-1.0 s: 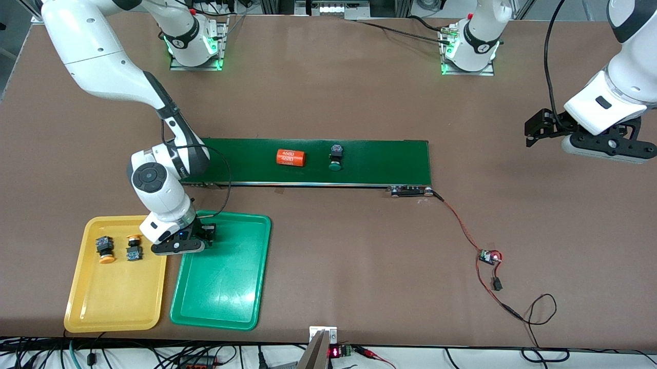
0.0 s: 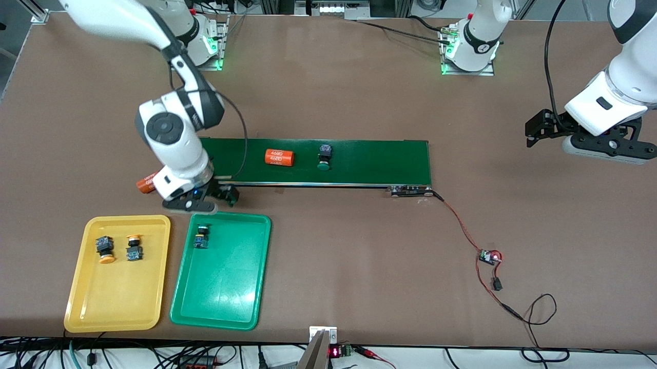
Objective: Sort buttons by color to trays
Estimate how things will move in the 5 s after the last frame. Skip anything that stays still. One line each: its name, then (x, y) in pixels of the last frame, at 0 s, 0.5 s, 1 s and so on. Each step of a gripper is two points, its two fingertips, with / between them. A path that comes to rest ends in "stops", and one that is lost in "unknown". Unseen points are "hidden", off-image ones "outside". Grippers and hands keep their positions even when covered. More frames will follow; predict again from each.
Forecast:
green push button: (324, 157) (319, 157) (313, 157) (307, 157) (301, 157) (295, 157) (289, 157) (285, 157) (271, 169) (220, 208) (216, 233)
orange cylinder: (279, 158) (274, 158) (268, 158) (262, 158) (256, 157) (250, 157) (244, 157) (238, 157) (232, 157) (226, 157) (221, 157)
robot's right gripper: (201, 201)/(231, 204) (236, 166)/(265, 171) (256, 155)/(284, 159) (271, 148)/(299, 150) (271, 148)/(299, 151) (275, 149)/(303, 151) (270, 154)/(297, 157) (274, 158)/(291, 159) (266, 175)/(278, 176) (211, 212)/(225, 213) (207, 240)/(220, 240)

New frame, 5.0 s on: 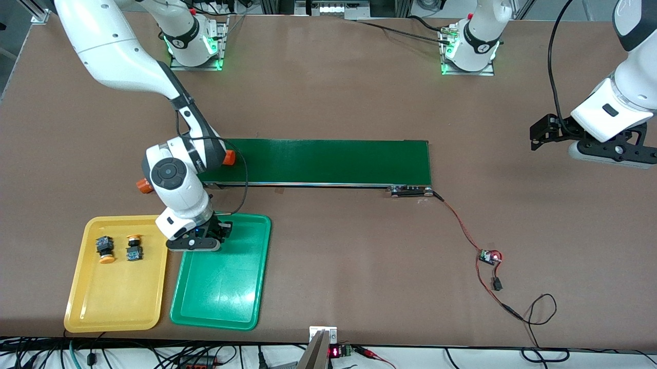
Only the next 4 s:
orange cylinder: (221, 157) (215, 157) (208, 157) (201, 156) (195, 156) (189, 156) (182, 156) (160, 156) (155, 153)
robot's right gripper: (209, 241)/(221, 241) (205, 246)/(225, 246) (185, 245)/(216, 246) (129, 211)/(164, 213) (77, 153)/(115, 156) (60, 131)/(97, 134) (61, 118)/(99, 121) (81, 119)/(120, 118) (88, 121)/(127, 119)

